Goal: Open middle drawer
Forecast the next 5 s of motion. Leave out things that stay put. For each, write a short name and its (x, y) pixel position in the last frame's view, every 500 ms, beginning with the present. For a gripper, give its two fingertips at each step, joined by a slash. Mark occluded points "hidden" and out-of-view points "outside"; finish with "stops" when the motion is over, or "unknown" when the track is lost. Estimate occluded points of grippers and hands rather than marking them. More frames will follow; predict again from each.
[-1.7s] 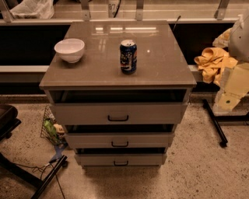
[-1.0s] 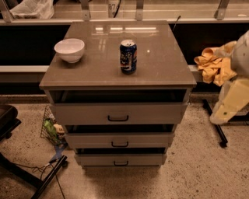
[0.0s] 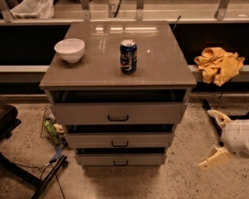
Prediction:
robot gripper: (208, 112)/(198, 166) (201, 117)/(190, 170) (195, 122)/(182, 173) (186, 127)/(171, 176) (174, 133)/(158, 177) (162, 138)/(145, 179) (155, 133)/(139, 169) (152, 125)/(137, 159) (151, 125)/(137, 158) (152, 124)/(138, 157) (148, 127)/(138, 152)

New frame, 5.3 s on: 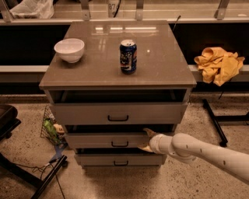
robot gripper: (144, 129)/(138, 147) (142, 130)/(140, 138) (142, 131)/(140, 139) (142, 131)/(140, 139) (142, 131)/(139, 139) (142, 131)/(139, 139) (142, 131)/(139, 139) (143, 130)/(137, 145) (146, 127)/(136, 154) (148, 124)/(136, 159) (148, 125)/(137, 160)

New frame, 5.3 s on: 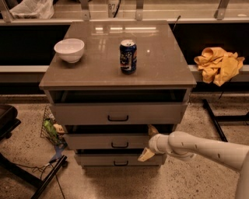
grey drawer with black handle: (119, 138) (119, 139) (119, 140) (119, 141) (119, 143) stops
robot gripper: (149, 125)/(138, 160) (142, 130)/(137, 152) (141, 134)/(139, 145) (141, 137)/(139, 147) (142, 140)/(140, 150) (142, 140)/(140, 150) (142, 140)/(140, 150) (142, 140)/(140, 150) (142, 143)/(140, 153) stops

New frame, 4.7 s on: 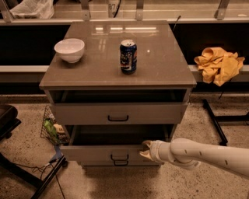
robot gripper: (142, 143)/(140, 153) (143, 140)/(139, 158) (147, 132)/(138, 171) (146, 134)/(137, 167) (146, 139)/(139, 162) (146, 144)/(142, 158) (147, 147)/(144, 158) stops

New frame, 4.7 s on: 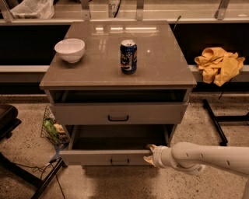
robot gripper: (147, 147)/(144, 158) (148, 147)/(145, 158) (149, 148)/(146, 158) (150, 148)/(148, 158) (153, 148)/(151, 155) (155, 147)/(154, 152) (155, 145)/(154, 148) (152, 141)/(151, 145) (148, 139)/(147, 143) (143, 139)/(142, 142) (141, 142)/(140, 146)

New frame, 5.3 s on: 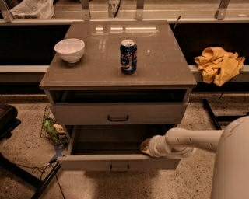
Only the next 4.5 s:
grey drawer with black handle: (119, 150) (119, 153) (119, 157) (118, 160) (119, 160) (119, 160) (119, 160) (119, 161) (119, 166) (119, 166)
robot gripper: (141, 146)/(140, 150) (143, 152)/(142, 155) (147, 162)/(146, 166) (149, 168)/(149, 172) (147, 159)/(146, 163) (145, 154)/(145, 158) (145, 159)/(144, 162) (146, 167)/(146, 171) (147, 171)/(147, 175) (147, 170)/(146, 175)

